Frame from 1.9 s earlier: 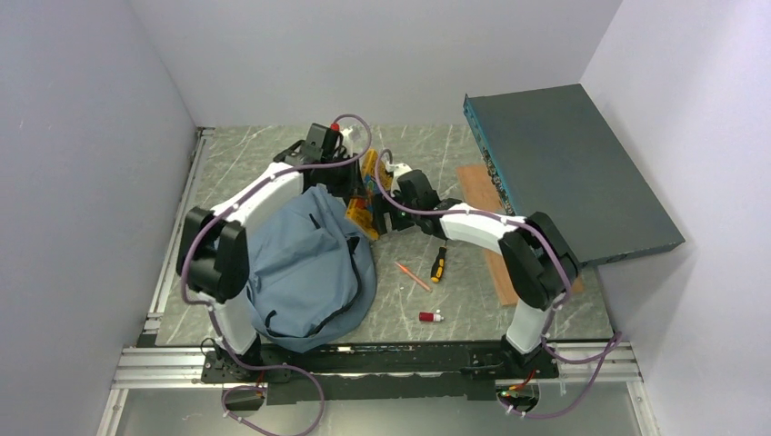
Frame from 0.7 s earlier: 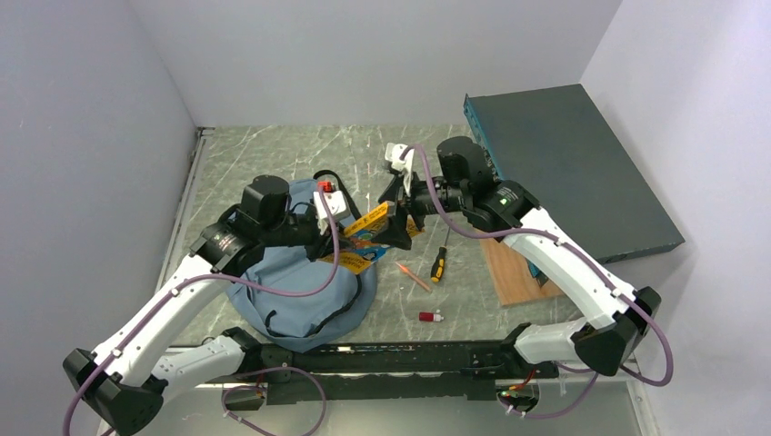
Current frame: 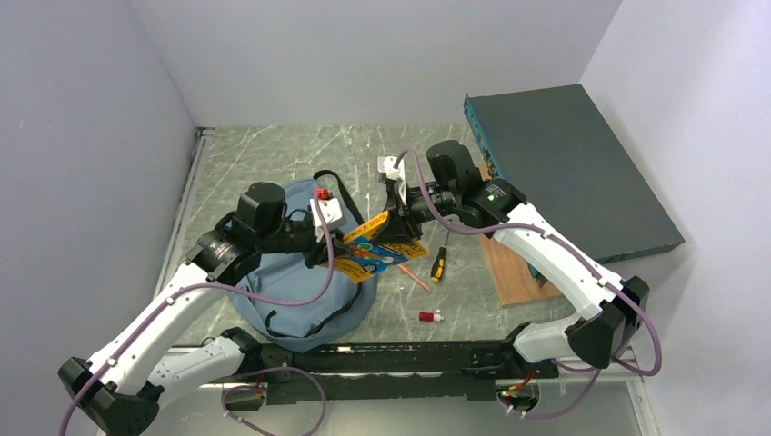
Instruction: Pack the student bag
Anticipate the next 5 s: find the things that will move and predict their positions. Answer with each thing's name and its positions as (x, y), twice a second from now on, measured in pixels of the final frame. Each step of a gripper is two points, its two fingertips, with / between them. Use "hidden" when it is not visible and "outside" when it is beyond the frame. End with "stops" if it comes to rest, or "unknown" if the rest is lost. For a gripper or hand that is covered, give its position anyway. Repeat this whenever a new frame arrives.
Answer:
blue backpack: (301, 264) (300, 264) (299, 264) (300, 259) (309, 246) stops
colorful yellow book: (376, 247) (400, 211) (419, 182) (427, 187) (408, 213) (366, 230) (360, 235) (342, 220) (333, 225) (326, 232) (321, 237)
robot's left gripper: (350, 241)/(352, 248) (308, 210)/(336, 234) (331, 288)/(358, 311) (325, 280)/(325, 280) (318, 208)/(318, 208) (314, 210)/(314, 210) (310, 213)/(310, 213) (317, 203)/(317, 203) (319, 198)/(319, 198) (308, 198)/(308, 198) (308, 199)/(308, 199)
robot's right gripper: (372, 240)/(372, 234) (411, 196)/(417, 192) (426, 172)/(434, 169) (432, 175)/(440, 173) (414, 196)/(421, 195) (377, 213)/(382, 214) (370, 217)/(375, 218) (348, 201)/(352, 203) (321, 213)/(326, 215) (306, 224)/(322, 225) (319, 234)/(343, 229)

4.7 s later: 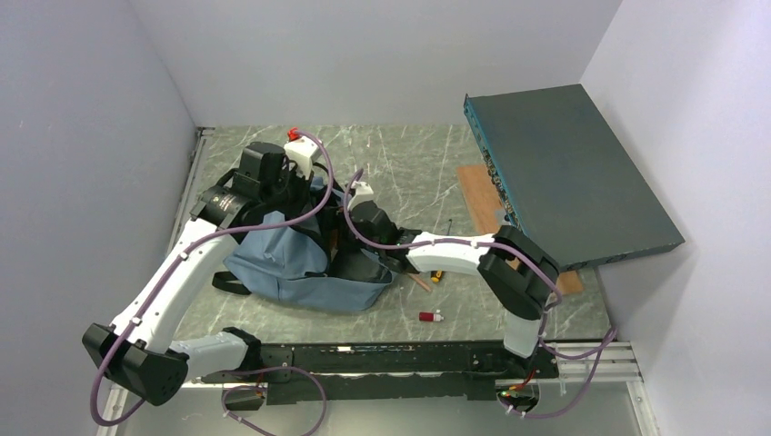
robot's left gripper: (308, 198)/(308, 198) (308, 198)/(308, 198) (310, 199)/(310, 199) (315, 214)/(315, 214) (311, 224)/(325, 229) (275, 229)/(310, 234) (258, 263)/(293, 251) (249, 282)/(278, 262) (245, 281)/(274, 262) (242, 281)/(269, 262) (268, 301)/(292, 281)
robot's right gripper: (311, 235)/(336, 231) (319, 237)/(344, 231) (325, 252)/(344, 250) (328, 223)/(328, 223) (329, 224)/(355, 217) (371, 239)/(401, 221) (316, 249)/(331, 228) (310, 272)/(333, 267) (310, 285)/(334, 281) (317, 294)/(329, 290) (329, 289)/(329, 289)

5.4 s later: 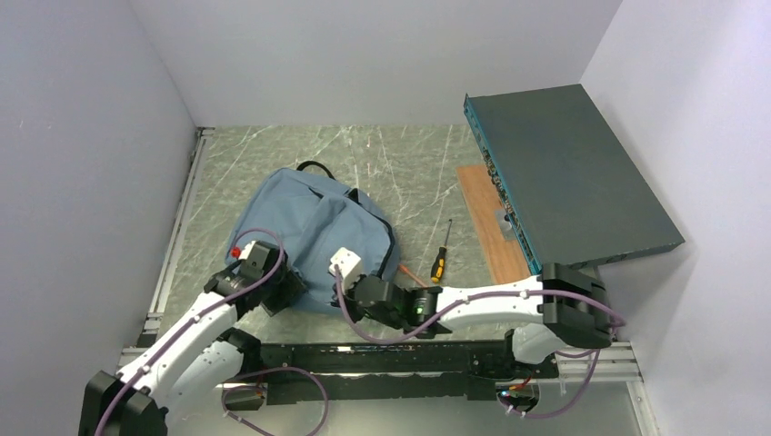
blue backpack: (313, 242) (310, 239) (307, 235) (305, 232) (305, 231) (306, 231) (307, 231) (307, 231) (306, 231) (303, 233) (299, 235)
robot's left gripper: (287, 302)/(303, 288) (266, 275)/(266, 275) (273, 285)/(291, 271) (296, 297)/(306, 286) (305, 287)/(306, 286) (306, 285)/(306, 285) (305, 289)/(312, 282) (313, 285)/(314, 285) (309, 281)/(309, 281) (283, 277)/(283, 277) (266, 279)/(269, 277)
robot's right gripper: (334, 294)/(334, 294) (383, 253)/(383, 253) (323, 271)/(325, 267) (334, 300)/(338, 295) (328, 287)/(347, 280) (333, 293)/(349, 281) (337, 299)/(338, 298) (327, 301)/(327, 301) (342, 283)/(342, 283) (369, 265)/(369, 265) (371, 253)/(372, 252)

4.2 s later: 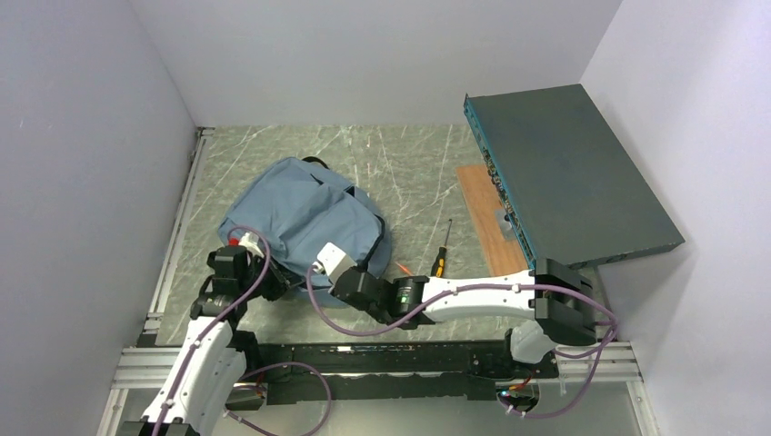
robot's left gripper: (302, 278)/(302, 278) (265, 276)/(265, 276) (259, 280)/(278, 266) (261, 259)/(290, 248) (278, 248)/(305, 245) (301, 255)/(327, 258) (306, 257)/(332, 261) (319, 287)/(347, 299) (331, 287)/(331, 287) (327, 285)/(327, 285) (324, 269)/(355, 285)
robot's right gripper: (349, 279)/(349, 278) (386, 256)/(386, 255) (359, 266)/(365, 258) (353, 269)/(367, 255) (348, 276)/(358, 274) (345, 276)/(350, 276) (345, 281)/(345, 281) (353, 275)/(353, 275) (363, 264)/(363, 264) (386, 216)/(386, 216) (377, 227)/(377, 226)

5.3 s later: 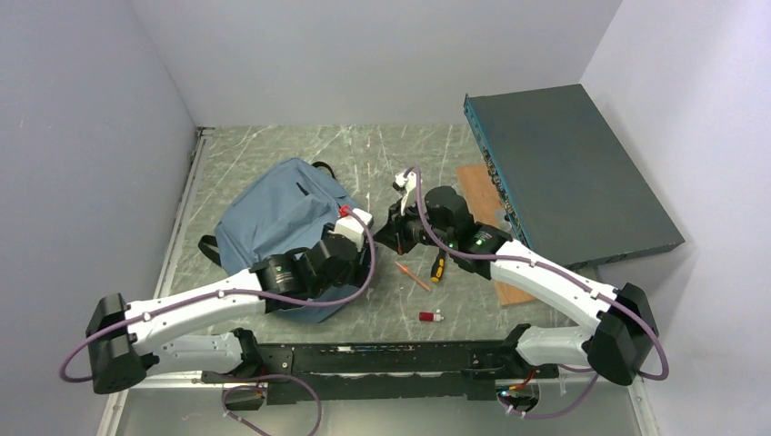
blue backpack: (294, 238) (297, 246) (300, 258) stops
robot's left gripper: (346, 252)/(371, 264) (352, 276)/(352, 276) (344, 312)/(344, 312) (332, 303)/(354, 315) (333, 301)/(353, 311) (332, 302)/(351, 312) (332, 303)/(351, 312) (331, 303)/(354, 314) (331, 304)/(354, 315) (341, 308)/(345, 310) (336, 294)/(357, 306)
robot's right gripper: (375, 236)/(375, 235) (374, 227)/(375, 226) (375, 174)/(375, 174) (364, 236)/(375, 231) (355, 263)/(370, 255) (352, 270)/(368, 261) (360, 270)/(368, 266) (364, 266)/(367, 264) (364, 263)/(364, 262) (353, 252)/(354, 252) (356, 237)/(356, 237)

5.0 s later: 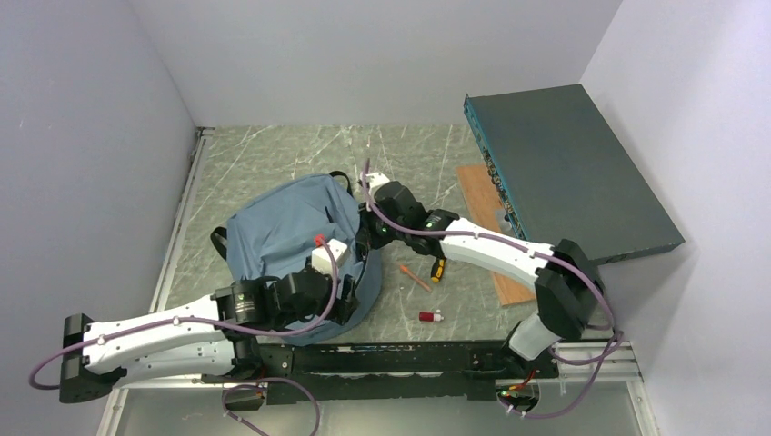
robot's left gripper: (337, 289)/(359, 302) (365, 270)/(378, 279) (369, 272)/(373, 275) (366, 286)/(366, 286) (364, 293)/(364, 293) (380, 270)/(390, 277) (314, 233)/(343, 244) (307, 200)/(330, 201) (325, 205)/(336, 205) (332, 209)/(332, 209) (321, 222)/(321, 222)
robot's right gripper: (358, 237)/(358, 237) (360, 245)/(360, 245) (360, 245)/(360, 245) (356, 233)/(357, 233) (350, 219)/(350, 219) (373, 188)/(392, 182) (364, 221)/(386, 214) (356, 253)/(376, 242) (359, 254)/(378, 243) (357, 253)/(382, 239) (362, 248)/(370, 245)

